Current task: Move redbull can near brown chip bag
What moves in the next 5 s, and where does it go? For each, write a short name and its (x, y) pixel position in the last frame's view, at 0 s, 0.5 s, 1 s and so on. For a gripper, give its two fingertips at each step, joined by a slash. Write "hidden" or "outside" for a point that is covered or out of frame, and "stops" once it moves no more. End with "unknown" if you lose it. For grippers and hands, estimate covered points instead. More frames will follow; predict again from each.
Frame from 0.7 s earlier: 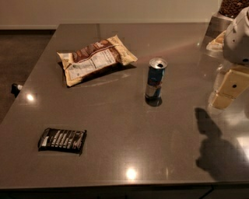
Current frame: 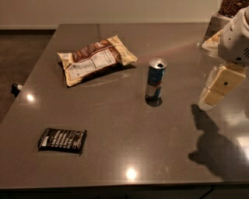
blue and silver Red Bull can: (156, 79) (156, 79) (156, 79) (156, 79) (155, 79) (154, 78) (146, 69) (136, 60) (129, 57) (125, 56) (125, 58)
robot gripper with yellow fingers: (203, 107)/(203, 46) (184, 99)/(189, 46) (165, 91)/(175, 47) (152, 89)/(164, 48) (147, 83)/(156, 56) (144, 75)/(148, 61) (137, 64)/(141, 52) (127, 54)/(132, 43) (120, 51)/(125, 40) (115, 52)/(121, 39) (114, 55)/(122, 38)

